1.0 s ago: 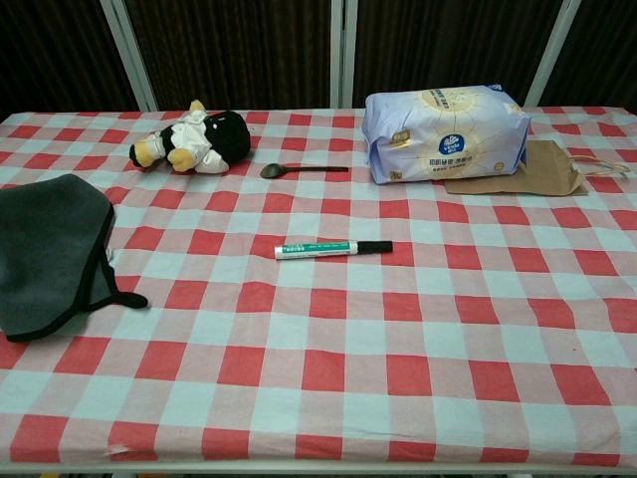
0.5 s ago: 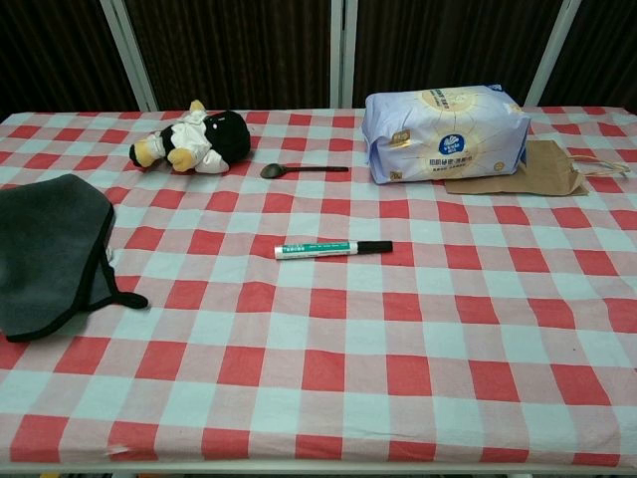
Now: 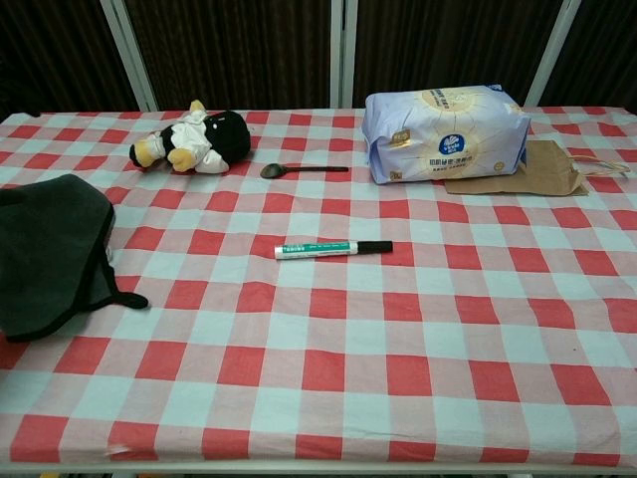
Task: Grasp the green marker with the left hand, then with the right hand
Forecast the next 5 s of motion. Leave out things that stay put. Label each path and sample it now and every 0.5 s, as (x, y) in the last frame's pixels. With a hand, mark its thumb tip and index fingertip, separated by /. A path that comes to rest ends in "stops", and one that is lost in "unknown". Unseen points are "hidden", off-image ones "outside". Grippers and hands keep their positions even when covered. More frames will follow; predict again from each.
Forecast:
green and white marker: (322, 250) (322, 250) (322, 250) (322, 250) (322, 250) (322, 251) (321, 246) (329, 236) (347, 219) (360, 188) (361, 184)
black marker cap: (375, 247) (375, 247) (375, 247) (375, 247) (375, 247) (375, 248) (372, 238) (382, 227) (404, 211) (421, 181) (422, 177)
left robot hand: (22, 197)/(38, 115) (221, 186)/(229, 156) (285, 232)/(293, 199) (305, 254)/(311, 221) (302, 263)/(306, 233) (298, 264)/(302, 242) (298, 263)/(300, 244) (305, 254)/(307, 235) (322, 236)/(323, 216) (332, 204)/(335, 183) (334, 200)/(335, 179)
right robot hand: outside outside outside outside outside outside outside outside outside (457, 190)/(433, 139) (431, 188)/(416, 152)

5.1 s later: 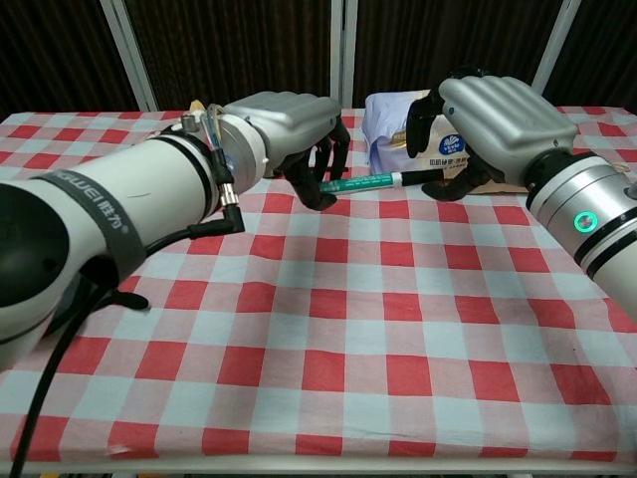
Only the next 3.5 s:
green and white marker: (360, 184) (364, 181) (363, 184) (360, 188) (357, 189) (341, 198) (316, 226) (312, 256)
black marker cap: (422, 177) (426, 174) (425, 177) (422, 177) (424, 175) (449, 182) (492, 214) (488, 247)
left robot hand: (333, 200)/(334, 179) (336, 198)/(337, 177) (336, 202)/(337, 181) (333, 207)/(334, 185) (330, 209)/(331, 188) (317, 218)/(318, 198) (291, 242)/(296, 217) (283, 264)/(304, 218)
right robot hand: (424, 187)/(412, 155) (416, 194)/(407, 165) (411, 191)/(408, 167) (409, 191)/(409, 172) (411, 188)/(423, 176) (434, 192)/(457, 181) (478, 217)/(495, 207) (485, 254)/(476, 224)

